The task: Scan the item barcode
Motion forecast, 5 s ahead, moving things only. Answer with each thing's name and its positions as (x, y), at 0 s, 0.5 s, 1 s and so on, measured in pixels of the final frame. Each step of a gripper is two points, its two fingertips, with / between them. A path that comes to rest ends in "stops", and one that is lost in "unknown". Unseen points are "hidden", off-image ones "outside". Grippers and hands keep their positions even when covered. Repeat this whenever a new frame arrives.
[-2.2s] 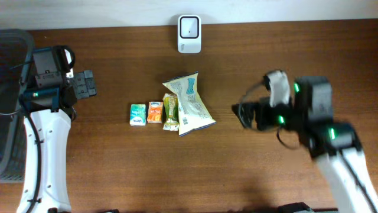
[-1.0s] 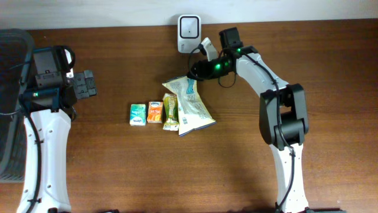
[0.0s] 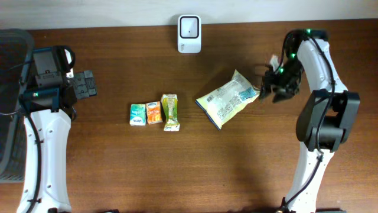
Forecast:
pale yellow snack bag: (229, 100) (229, 100) (218, 103) (216, 97) (219, 92) (220, 99) (218, 109) stops
robot's right gripper: (258, 95)/(271, 98) (236, 83)/(253, 78) (222, 95)/(234, 92) (223, 97)/(223, 97) (238, 66)/(238, 66) (227, 94)/(227, 94) (233, 89)/(250, 84) (226, 105)/(243, 108) (232, 111)/(250, 117) (238, 107)/(258, 110) (227, 108)/(246, 116)

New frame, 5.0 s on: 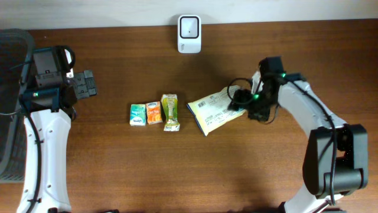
pale yellow snack bag: (219, 109) (214, 108) (211, 105) (213, 99) (224, 82) (238, 57) (220, 32) (193, 22) (177, 20) (192, 29) (226, 47)
robot's right gripper: (227, 108)/(246, 116) (212, 97)/(231, 110) (212, 95)/(225, 103) (214, 99)/(214, 99) (247, 67)/(247, 67) (265, 54)/(265, 54) (212, 6)/(212, 6) (185, 13)/(185, 12) (169, 15)/(169, 15) (166, 18)/(166, 17) (173, 20)/(173, 20)

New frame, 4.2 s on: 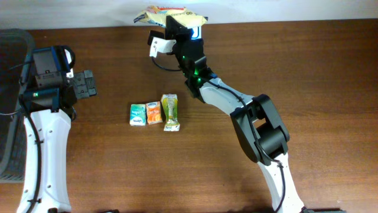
pale yellow snack bag: (171, 18) (206, 36) (240, 54) (275, 72) (284, 79) (294, 87) (302, 92) stops
green snack pouch: (171, 112) (171, 112) (171, 112) (171, 112) (171, 112) (171, 112) (171, 112) (171, 112) (173, 113) (181, 111) (188, 109)
robot's right gripper: (166, 16)/(166, 16) (166, 16)/(166, 15) (188, 17)/(188, 17) (281, 66)/(282, 66) (299, 88)/(299, 88) (311, 90)/(314, 95) (285, 82)/(297, 93) (179, 91)/(196, 86) (167, 117)/(182, 112) (201, 100)/(215, 97) (192, 99)/(198, 98)

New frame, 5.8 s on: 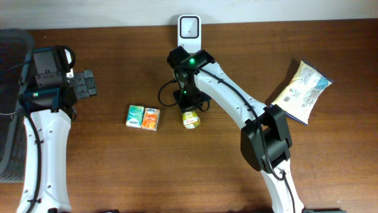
green snack pouch: (188, 109) (189, 109) (192, 109) (195, 109) (196, 110) (201, 106) (190, 96) (190, 64) (196, 24) hidden hidden
robot's right gripper: (187, 110)/(187, 110) (190, 116)/(190, 116) (183, 117)/(191, 116) (188, 114)/(212, 106) (192, 120)/(204, 109) (204, 114)/(206, 113) (192, 99)/(192, 99) (193, 79)/(193, 79) (202, 27)/(202, 27) (208, 18)/(208, 18) (209, 21)/(209, 21)

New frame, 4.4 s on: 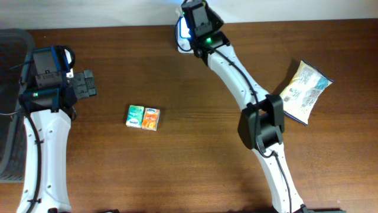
green snack pouch: hidden hidden (200, 17) hidden (270, 64) (276, 79) (279, 85) stops
orange tissue pack: (151, 119) (151, 119) (151, 119) (151, 119) (151, 119) (151, 119) (151, 119) (151, 119) (152, 120) (162, 117) (175, 112)
robot's right gripper: (207, 16)/(208, 16) (209, 21)/(209, 21) (201, 26)/(201, 25) (231, 28)/(231, 28) (265, 75)/(265, 75) (268, 86)/(280, 94) (183, 84)/(207, 87) (153, 112)/(168, 113) (151, 118)/(157, 118) (169, 114)/(169, 114) (175, 112)/(185, 112)

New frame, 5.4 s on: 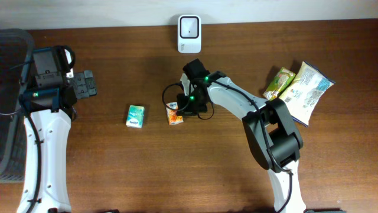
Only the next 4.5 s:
orange tissue pack: (174, 113) (200, 85) (219, 67) hidden hidden hidden hidden hidden hidden hidden
robot's right gripper: (178, 113)/(178, 113) (200, 84)/(200, 84) (233, 62)/(233, 62) (229, 68)/(229, 68) (206, 5)/(206, 5) (199, 20)/(199, 20) (194, 22)/(194, 22) (193, 20)/(193, 20) (192, 23)/(192, 23) (208, 9)/(209, 9)

